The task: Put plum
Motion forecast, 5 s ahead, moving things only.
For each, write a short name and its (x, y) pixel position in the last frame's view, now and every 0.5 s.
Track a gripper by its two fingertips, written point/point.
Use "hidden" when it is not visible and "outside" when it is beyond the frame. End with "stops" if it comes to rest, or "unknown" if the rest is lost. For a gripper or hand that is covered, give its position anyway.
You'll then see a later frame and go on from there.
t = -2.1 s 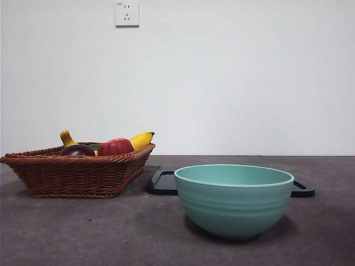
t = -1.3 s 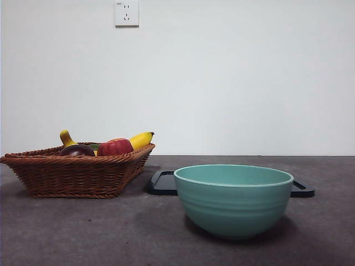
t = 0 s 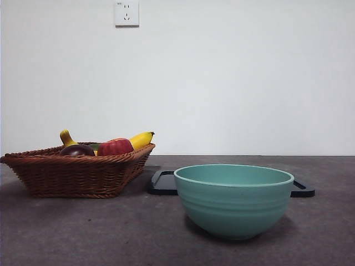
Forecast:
dark purple plum: (78, 163) (78, 163) (78, 163) (78, 163) (77, 163) (106, 143) (175, 96) (223, 164) (227, 192) (232, 194) (232, 194)
left gripper: outside (15, 51)/(36, 33) (49, 100)/(86, 89) (60, 151)/(95, 147) (63, 164)/(94, 161) (94, 146)/(123, 140) (160, 102)/(196, 91) (208, 167)/(247, 167) (210, 194)/(248, 193) (217, 158)/(264, 161) (135, 46)/(169, 22)

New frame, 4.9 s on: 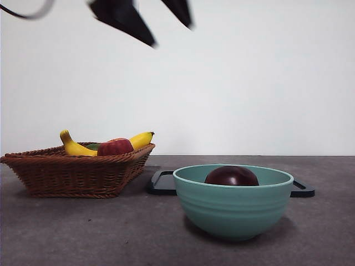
dark purple plum: (232, 194) (232, 194) (232, 194) (232, 194) (232, 192) (232, 172) (223, 137) (220, 163) stops
teal bowl: (233, 202) (233, 202) (233, 202) (233, 202) (233, 200) (231, 179) (221, 142) (218, 167) stops
left gripper: (154, 45)/(190, 27) (61, 51)/(88, 3) (44, 72)/(69, 12) (46, 71)/(71, 11) (46, 71)/(71, 11) (46, 71)/(71, 10) (47, 70)/(72, 10) (47, 70)/(72, 10) (47, 70)/(72, 10) (47, 70)/(72, 10) (54, 67)/(79, 8)
right gripper: outside outside (342, 7)/(353, 28) (273, 125)/(309, 146) (262, 181)/(285, 183) (260, 165)/(269, 168) (246, 133)/(252, 135) (248, 137)/(255, 141) (270, 46)/(285, 56) (311, 16)/(328, 32) (339, 30)/(354, 49)

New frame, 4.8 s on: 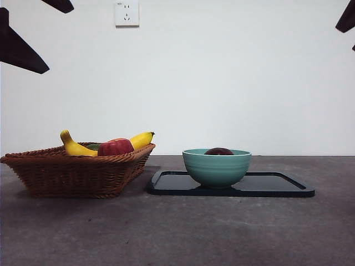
dark purple plum: (219, 163) (219, 163) (219, 163) (219, 163) (219, 163) (219, 163) (219, 163) (219, 163) (219, 152) (184, 59) (108, 11)
left gripper: (47, 70)/(72, 10) (65, 60)/(92, 4) (126, 54)/(158, 15) (181, 93)/(215, 75) (201, 142)/(236, 136) (207, 155)/(238, 152) (209, 161)/(235, 159) (210, 161)/(232, 159) (209, 149)/(231, 146) (174, 58)/(196, 49) (95, 9)/(119, 2)

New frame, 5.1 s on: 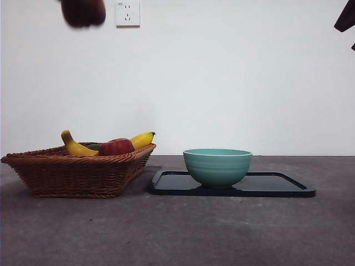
dark purple plum: (83, 8) (74, 111) (76, 157) (79, 163) stops
teal bowl: (217, 168) (217, 168) (217, 168) (217, 168) (217, 168) (217, 168) (217, 168) (217, 168) (217, 168) (217, 166) (236, 84)
left gripper: (69, 4)/(93, 0) (62, 107)/(87, 102) (68, 155)/(92, 151) (67, 140)/(99, 133) (69, 83)/(104, 68) (47, 57)/(79, 12) stops
right gripper: (337, 29)/(353, 49) (337, 29)/(353, 49) (337, 29)/(353, 49) (336, 28)/(352, 48) (332, 25)/(349, 47) (332, 26)/(349, 47) (324, 29)/(344, 50) (268, 74)/(289, 86) (241, 133)/(262, 139) (242, 156)/(250, 158) (264, 72)/(271, 75)

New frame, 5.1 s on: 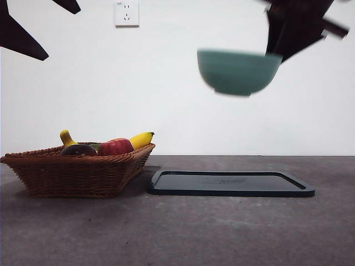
teal bowl: (239, 72) (246, 121) (241, 170) (232, 202) stops
left gripper: (46, 58)/(78, 11) (46, 58)/(78, 11) (46, 58)/(78, 11) (45, 59)/(77, 12) (45, 59)/(77, 12) (43, 60)/(76, 13) (43, 59)/(72, 17) (53, 44)/(59, 36) (54, 42)/(58, 38) (54, 42)/(58, 38) outside
right gripper: (267, 60)/(274, 63) (276, 105)/(284, 108) (270, 151)/(281, 154) (258, 167)/(275, 170) (256, 70)/(284, 83) (297, 0)/(324, 24) (300, 0)/(324, 22) (312, 1)/(319, 10) stops

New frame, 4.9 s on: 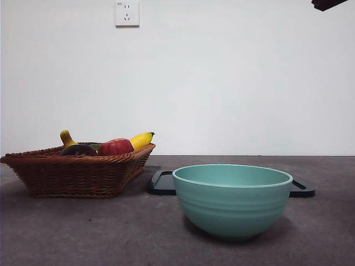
right gripper: (313, 3)/(317, 8) (313, 3)/(317, 8) (313, 3)/(317, 8) (313, 3)/(317, 8) (313, 3)/(317, 8) (313, 3)/(317, 8) (313, 2)/(317, 7) (313, 0)/(318, 0) outside outside outside

